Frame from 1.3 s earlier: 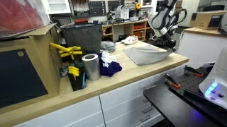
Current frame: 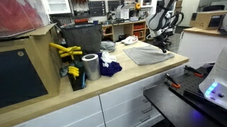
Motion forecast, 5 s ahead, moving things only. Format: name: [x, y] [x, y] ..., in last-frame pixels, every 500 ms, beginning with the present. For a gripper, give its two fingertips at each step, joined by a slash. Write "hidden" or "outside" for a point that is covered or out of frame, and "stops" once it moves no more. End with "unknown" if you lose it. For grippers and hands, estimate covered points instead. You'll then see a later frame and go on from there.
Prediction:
gripper: [164, 53]/[165, 53] [161, 54]/[161, 54] [165, 54]/[165, 54] [169, 53]/[169, 53] [171, 56]/[171, 56] [181, 57]/[181, 57] [199, 54]/[199, 54] [176, 50]/[176, 50] [154, 42]/[154, 42] [147, 46]/[147, 46] [143, 49]/[143, 49]

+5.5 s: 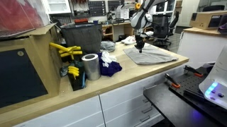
gripper: [141, 53]/[141, 53] [139, 55]/[139, 55] [135, 55]/[135, 55] [133, 55]/[133, 55] [135, 49]/[132, 50] [134, 46]/[133, 46] [130, 48]/[130, 48] [128, 50]/[128, 50] [127, 50]/[127, 50] [124, 51]/[124, 51] [126, 47]/[124, 48]

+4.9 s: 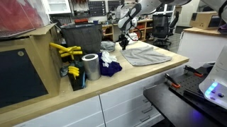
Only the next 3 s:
gripper: [125, 50]/[123, 50] [136, 41]/[132, 43] [151, 41]/[146, 43] [164, 37]/[159, 39] [166, 31]/[159, 33] [164, 26]/[157, 27] [161, 17]/[152, 19]

